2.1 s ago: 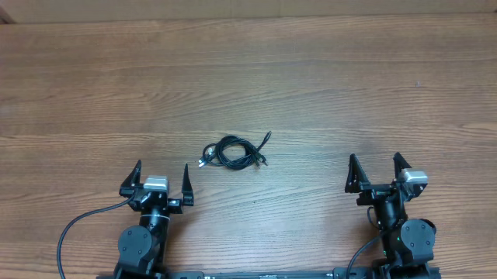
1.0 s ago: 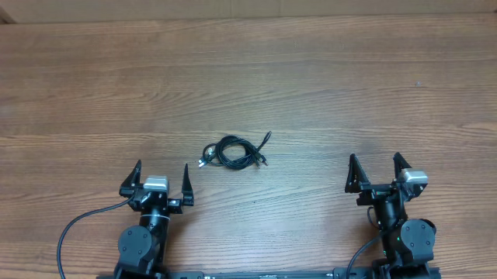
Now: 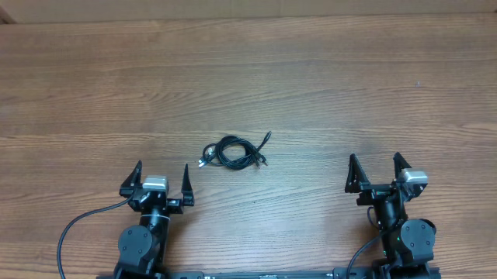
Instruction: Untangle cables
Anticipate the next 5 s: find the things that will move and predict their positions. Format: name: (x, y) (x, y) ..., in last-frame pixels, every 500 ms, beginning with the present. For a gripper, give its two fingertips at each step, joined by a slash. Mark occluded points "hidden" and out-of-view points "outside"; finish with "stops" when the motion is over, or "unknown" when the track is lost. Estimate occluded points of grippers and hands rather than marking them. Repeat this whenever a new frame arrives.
black cable bundle: (235, 152) (235, 152) (235, 152) (235, 152) (235, 152) (235, 152) (235, 152) (235, 152) (237, 148) (246, 150) (259, 161)
robot's left gripper: (143, 163)/(186, 166) (138, 165)/(182, 167) (152, 146)/(194, 151) (163, 146)/(204, 152) (164, 147)/(204, 151) (171, 133)/(209, 131) (194, 139)/(224, 137) (213, 144)/(232, 146) (220, 148)/(221, 149) (223, 137)/(223, 137) (246, 147)/(246, 147)
robot's right gripper: (355, 156)/(394, 155) (355, 156)/(394, 155) (355, 156)/(394, 155) (355, 156)/(394, 155) (355, 156)/(394, 155) (355, 156)/(394, 155) (355, 156)/(394, 155) (355, 156)/(394, 155) (355, 156)/(394, 155) (355, 155)/(394, 153) (334, 168)/(368, 163)

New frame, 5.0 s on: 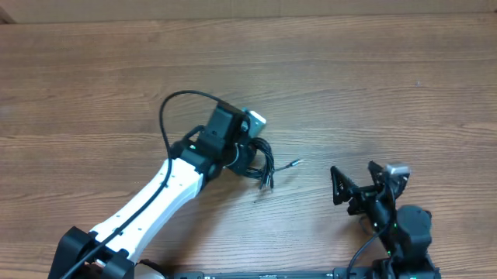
black cable bundle: (259, 161) (272, 162) (294, 163) (294, 163) (293, 163) (284, 162) (280, 162) (284, 161) (288, 159) (291, 158) (290, 155)
robot's left gripper: (244, 147)/(245, 147) (261, 145)/(261, 145) (285, 145)/(286, 145) (286, 145)/(287, 145) (286, 145)/(286, 145) (281, 154)/(281, 154) (266, 147)/(266, 147) (278, 144)/(278, 144) (280, 142)/(280, 142) (277, 144)/(277, 144) (263, 141)/(263, 141)
robot's right gripper: (335, 168)/(368, 163) (323, 148)/(349, 142) (313, 153)/(324, 151) (309, 157)/(315, 156) (309, 162)/(309, 162) (318, 163)/(318, 163) (329, 150)/(337, 151) (297, 156)/(305, 151) (304, 154)/(308, 152) (306, 158)/(306, 158) (345, 164)/(345, 164)

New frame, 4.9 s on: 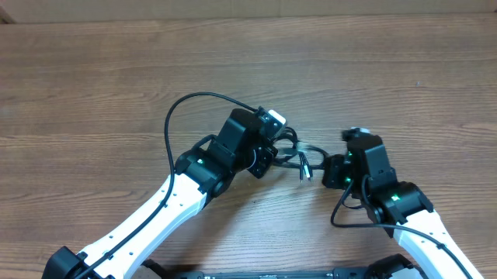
black cable bundle: (292, 153) (283, 162) (268, 165) (259, 166) (253, 166) (253, 166) (253, 166) (253, 166) (253, 166) (253, 162) (253, 152)
robot's left gripper: (268, 142)/(268, 142) (254, 136)/(254, 136) (233, 133)/(251, 141) (221, 135)/(247, 145) (208, 132)/(234, 135) (228, 133)/(239, 136) (223, 143)/(236, 147) (207, 139)/(229, 144) (198, 145)/(223, 149) (207, 153)/(208, 153) (231, 121)/(231, 121)
robot's right gripper: (331, 163)/(331, 163) (347, 153)/(358, 158) (318, 152)/(332, 152) (318, 152)/(333, 152) (318, 152)/(333, 152) (319, 152)/(334, 152) (319, 153)/(334, 153) (319, 153)/(334, 154) (319, 154)/(334, 154) (319, 154)/(335, 154) (307, 147)/(326, 145)

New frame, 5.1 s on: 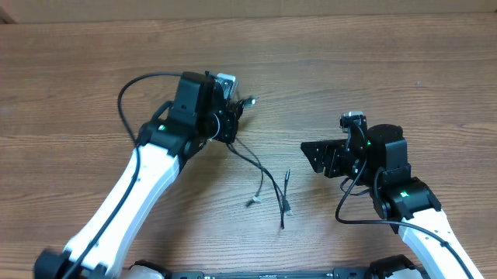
black cable bundle: (253, 150) (269, 150) (286, 152) (290, 150) (290, 152) (282, 162) (280, 156) (270, 156) (253, 164) (247, 173) (249, 177)
robot's left gripper: (235, 117)/(235, 117) (263, 122)/(263, 122) (282, 124)/(282, 124) (288, 115)/(288, 115) (287, 118)/(287, 118) (252, 117)/(252, 117) (228, 109)/(229, 109) (229, 113)/(229, 113) (224, 111)/(224, 111) (217, 117)/(238, 122) (240, 134)/(259, 142)
robot's right gripper: (304, 146)/(323, 143) (298, 145)/(315, 140) (299, 139)/(317, 134) (302, 137)/(313, 132) (307, 136)/(307, 136) (327, 159)/(327, 159) (366, 156)/(366, 156) (393, 143)/(393, 143) (312, 159)/(312, 159) (301, 164)/(301, 164) (304, 166)/(310, 165)

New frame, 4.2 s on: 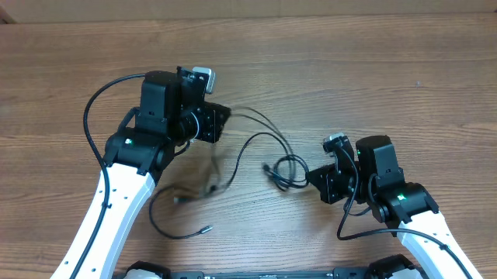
black cable bundle: (245, 170) (248, 175) (251, 179) (253, 184) (254, 184) (254, 184) (253, 181) (252, 177) (250, 169) stops
robot's left gripper: (214, 109)/(230, 112) (230, 129)/(245, 132) (245, 139)/(265, 148) (246, 142)/(266, 152) (247, 142)/(265, 151) (247, 142)/(265, 151) (247, 142)/(265, 151) (246, 141)/(266, 152) (256, 142)/(275, 151) (264, 141)/(281, 150) (257, 137)/(274, 146)
robot's right gripper: (309, 176)/(309, 176) (296, 146)/(296, 146) (317, 181)/(326, 183) (323, 173)/(332, 176) (333, 180)/(338, 181) (326, 181)/(332, 182) (327, 180)/(327, 180) (321, 155)/(321, 155) (312, 141)/(312, 141) (305, 132)/(305, 132) (307, 147)/(307, 147)

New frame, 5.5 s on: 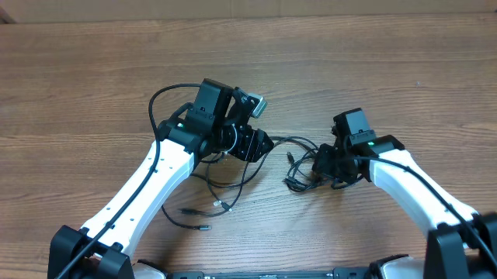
black cable bundle: (255, 179) (256, 180) (257, 179) (258, 179) (258, 179) (255, 179) (251, 179) (246, 179) (240, 177) (240, 174) (239, 171)
robot's left gripper: (254, 138)/(272, 146) (255, 139)/(272, 147) (255, 139)/(272, 147) (255, 139)/(272, 147) (254, 140)/(272, 147) (254, 140)/(272, 148) (254, 140)/(272, 148) (254, 140)/(272, 148) (257, 148)/(274, 156) (255, 151)/(273, 159) (264, 151)/(280, 159)
robot's right gripper: (316, 169)/(320, 171) (321, 167)/(331, 171) (333, 158)/(347, 162) (329, 160)/(341, 162) (329, 162)/(341, 164) (327, 165)/(338, 167) (312, 175)/(319, 176) (308, 175)/(308, 175) (290, 161)/(290, 161) (283, 144)/(283, 144) (282, 137)/(282, 137)

